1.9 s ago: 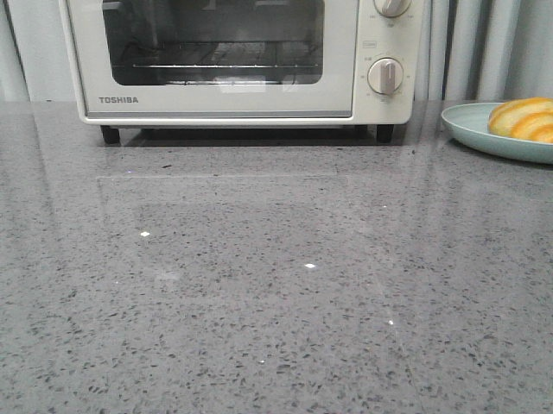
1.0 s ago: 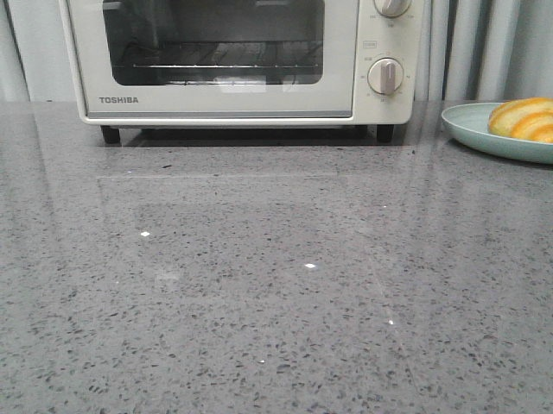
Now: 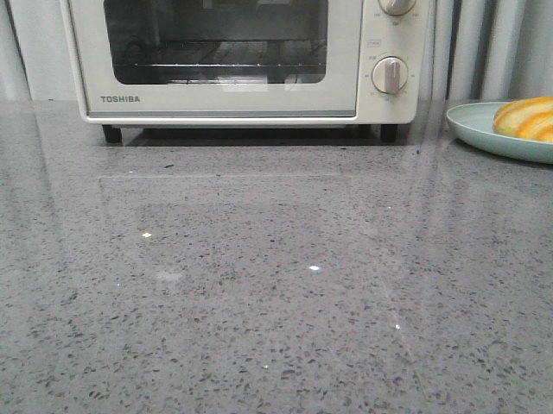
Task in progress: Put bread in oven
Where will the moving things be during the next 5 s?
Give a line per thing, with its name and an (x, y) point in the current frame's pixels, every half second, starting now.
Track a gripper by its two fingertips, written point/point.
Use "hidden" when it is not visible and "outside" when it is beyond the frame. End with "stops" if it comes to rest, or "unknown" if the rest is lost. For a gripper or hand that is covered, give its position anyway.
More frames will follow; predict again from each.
oven door with glass window: (214, 53) (214, 53) (214, 53) (214, 53) (214, 54) (213, 55) (208, 92) (202, 147) stops
left gripper: outside outside outside outside outside outside outside (165, 136)/(177, 123) (149, 48)/(161, 36) outside outside

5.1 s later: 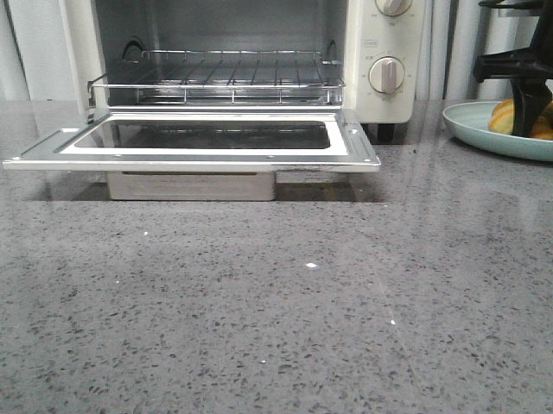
golden croissant: (527, 121) (532, 86) hidden (259, 6) (245, 44) (239, 50) stops
right gripper: (520, 137)/(536, 125) (543, 97)/(551, 86) outside (277, 9)/(287, 2) (265, 59)/(278, 45) (246, 60)/(287, 39) outside outside outside outside outside

